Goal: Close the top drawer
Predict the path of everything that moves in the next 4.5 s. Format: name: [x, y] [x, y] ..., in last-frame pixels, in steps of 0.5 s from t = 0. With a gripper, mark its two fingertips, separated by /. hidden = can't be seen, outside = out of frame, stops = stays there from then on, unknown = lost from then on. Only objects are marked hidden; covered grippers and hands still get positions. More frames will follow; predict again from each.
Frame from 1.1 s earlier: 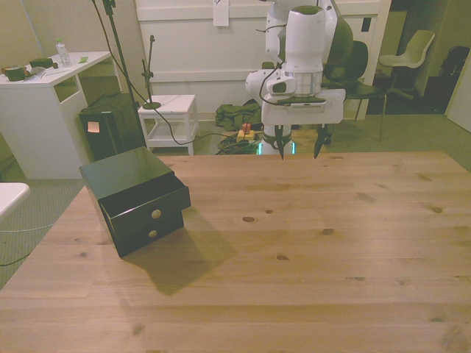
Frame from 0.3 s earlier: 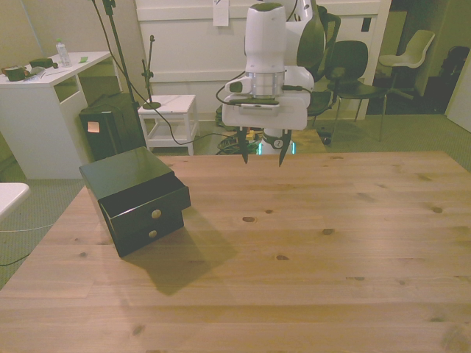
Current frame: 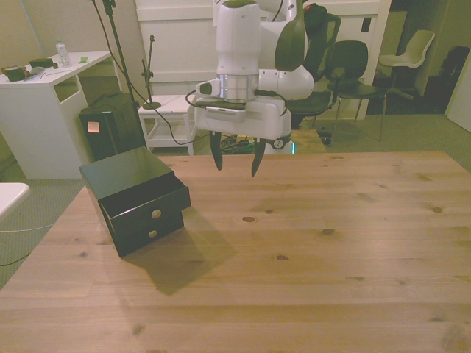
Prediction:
black top drawer with gold knob: [140, 196] [140, 196] [140, 196] [140, 196] [140, 196] [139, 194] [134, 188] [129, 182] stops
gripper: [224, 167]/[255, 173] [205, 190]/[240, 199] [181, 209]/[220, 224] [176, 212]/[210, 229] [181, 211]/[208, 226] [192, 209]/[202, 215] [185, 195]/[186, 195] [159, 183]/[159, 183] [157, 180]/[157, 180] [154, 176]/[154, 176]

